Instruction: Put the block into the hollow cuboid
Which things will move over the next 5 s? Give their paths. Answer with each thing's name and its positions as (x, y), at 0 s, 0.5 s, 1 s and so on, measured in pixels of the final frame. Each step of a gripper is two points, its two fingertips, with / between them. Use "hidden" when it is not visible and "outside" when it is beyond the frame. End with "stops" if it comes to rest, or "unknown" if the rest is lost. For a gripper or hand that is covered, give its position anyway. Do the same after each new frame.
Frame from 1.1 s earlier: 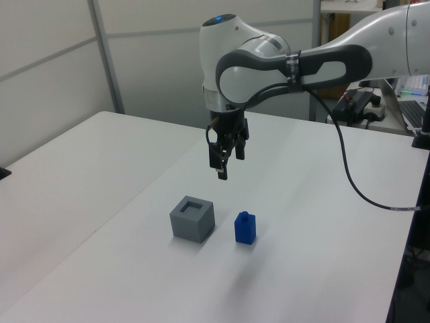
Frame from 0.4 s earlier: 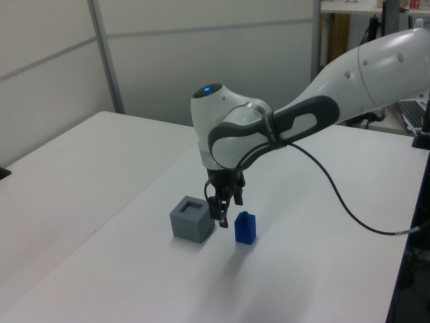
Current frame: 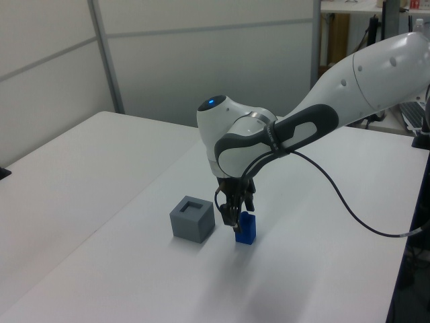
blue block with knob: (245, 228) (240, 230) (236, 225) (216, 199) (200, 195) (193, 198) (191, 199) (191, 199) (185, 198) (185, 198) (191, 200)
gripper: (251, 211)/(238, 232) (245, 218)/(237, 230) (243, 215)/(235, 227) (222, 181)/(213, 191) (203, 185)/(193, 194) (199, 186)/(188, 194) (197, 188)/(186, 197) (195, 188)/(187, 197) (189, 186)/(181, 195) (190, 186)/(182, 195) (198, 187)/(188, 200)

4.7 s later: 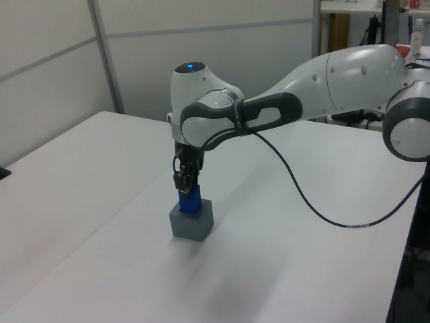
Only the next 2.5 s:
gripper: (194, 187)/(187, 197) (201, 180)/(188, 197) (227, 160)/(210, 177) (253, 146)/(235, 164) (255, 146)/(236, 163) (255, 141)/(237, 158)

